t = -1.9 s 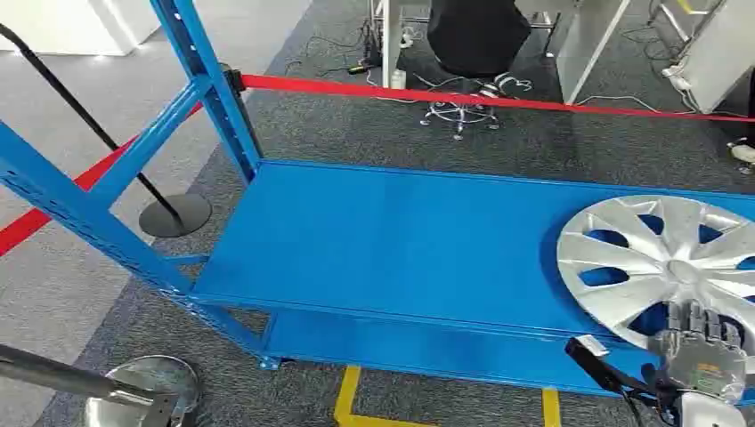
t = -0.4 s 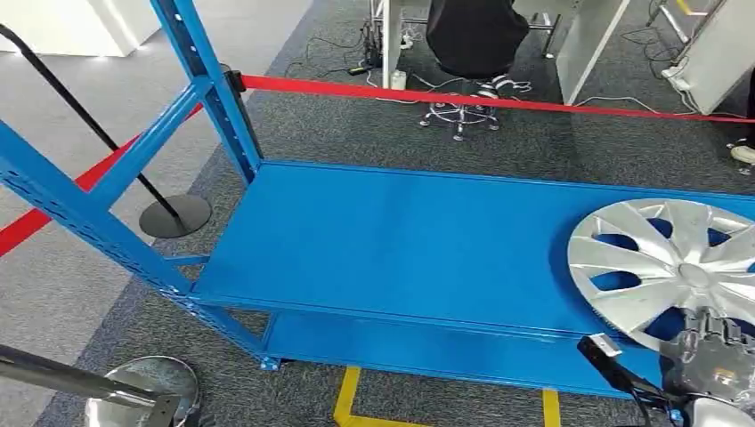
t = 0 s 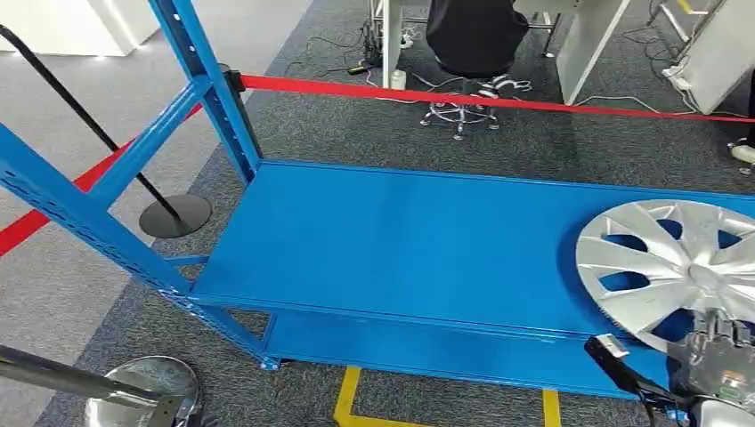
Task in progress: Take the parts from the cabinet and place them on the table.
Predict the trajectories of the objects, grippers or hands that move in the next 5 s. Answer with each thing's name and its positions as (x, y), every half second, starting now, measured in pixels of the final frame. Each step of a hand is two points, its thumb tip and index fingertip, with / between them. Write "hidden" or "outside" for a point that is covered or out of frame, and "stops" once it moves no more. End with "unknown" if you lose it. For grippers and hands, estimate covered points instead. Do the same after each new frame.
silver hubcap: (702, 278) (710, 272) (686, 263) (667, 263) (656, 264) (680, 249) (704, 231) (710, 221) (687, 210) stops
right robot hand: (690, 335)/(700, 310) (708, 330)/(722, 304) (700, 315)/(708, 288) (694, 314)/(705, 287) (689, 318)/(698, 289) (709, 322)/(721, 290) (739, 325)/(747, 293) (753, 329)/(753, 298) (753, 324)/(753, 295) (753, 336)/(753, 304) outside

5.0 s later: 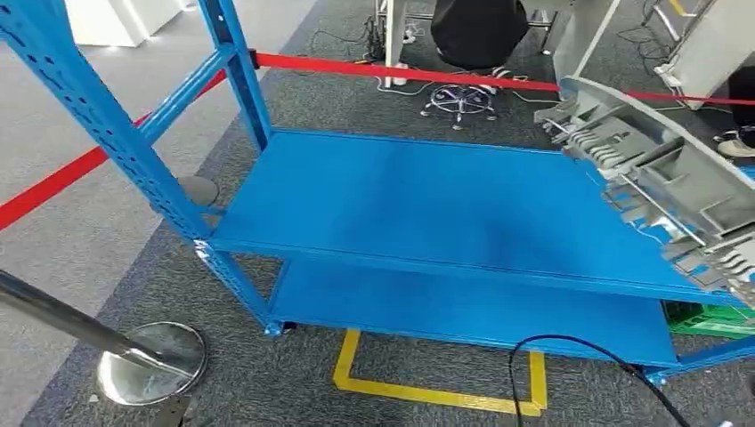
silver hubcap: (690, 206) (692, 206) (684, 216) (676, 226) (668, 236) (671, 234) (675, 233) (678, 231) (674, 232) stops

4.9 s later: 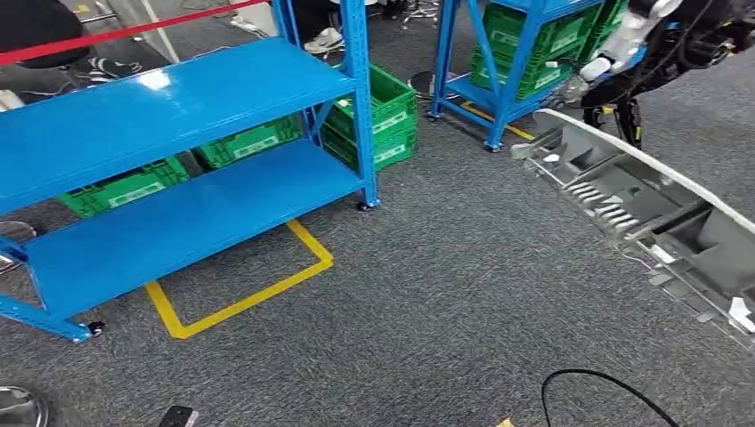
silver hubcap: (672, 228) (669, 228) (669, 228) (670, 227) (674, 227) (682, 227) (691, 228) (716, 222) (742, 218) (753, 218) (753, 216)
white plastic mirror cover: hidden hidden hidden hidden hidden hidden hidden hidden hidden (566, 137) (491, 124)

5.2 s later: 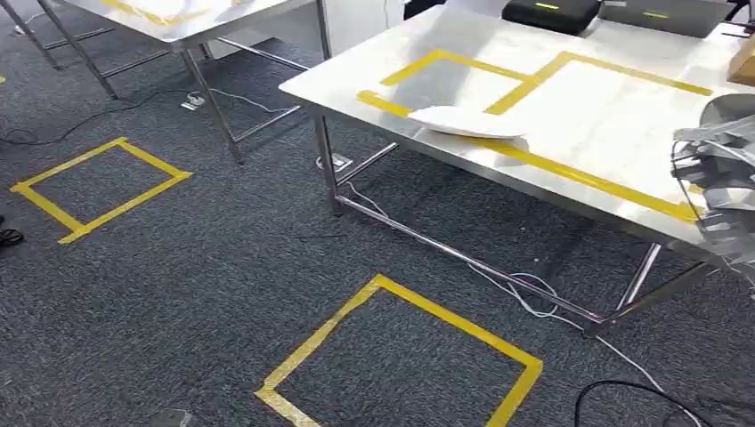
silver hubcap: (753, 215) (753, 215) (753, 217) (753, 219) (753, 221) (753, 222) (753, 226) (753, 224) (742, 236) (709, 270) (661, 263)
white plastic mirror cover: (467, 121) (408, 117) (389, 127) (370, 138) (350, 149) (353, 199) (331, 239) (363, 262) (349, 265) stops

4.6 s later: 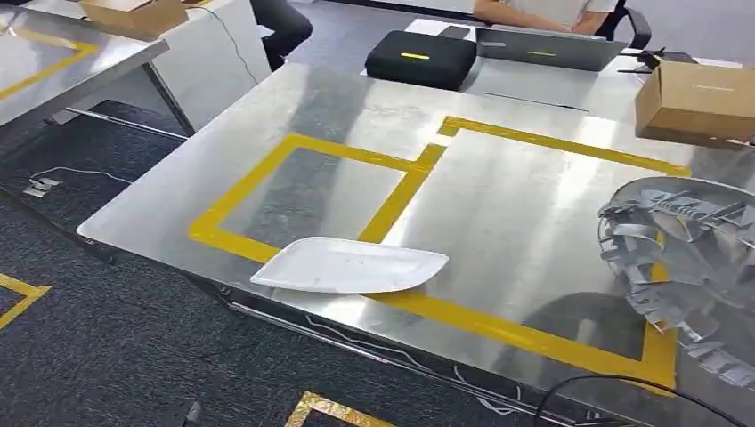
silver hubcap: (702, 278) (650, 259) (599, 240) (547, 221) (527, 212) (498, 173) (507, 178) (517, 183) (505, 181) (476, 185) (442, 191)
right robot hand: outside outside outside (586, 241)/(585, 210) (562, 231)/(558, 198) (527, 189)/(527, 158) (523, 191)/(521, 161) (519, 192)/(514, 164) (519, 204)/(518, 176) (500, 213)/(500, 184) (477, 222)/(476, 190)

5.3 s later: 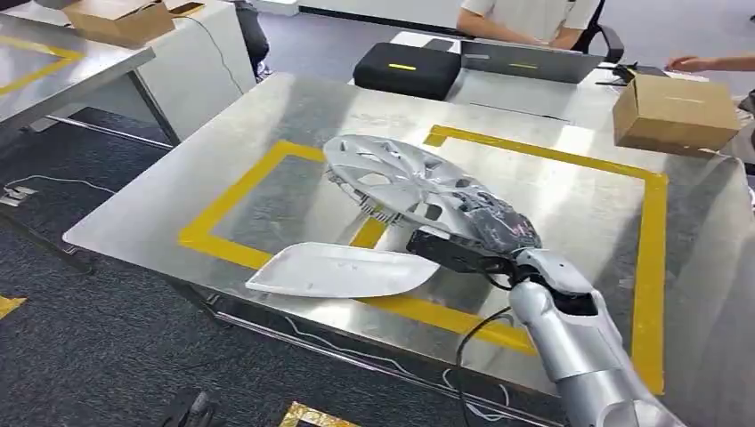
silver hubcap: (422, 195) (481, 197) (539, 199) (597, 201) (544, 189) (487, 216) (484, 228) stops
white plastic mirror cover: (341, 271) (345, 271) (350, 271) (354, 271) (347, 270) (346, 270) (348, 302) stops
right robot hand: (462, 228)/(461, 195) (517, 237)/(519, 209) (571, 247)/(577, 224) (625, 257)/(635, 238) (574, 250)/(589, 228) (566, 245)/(569, 208) (551, 245)/(559, 209) (557, 245)/(568, 198) (591, 244)/(598, 197) (724, 244)/(716, 198) outside

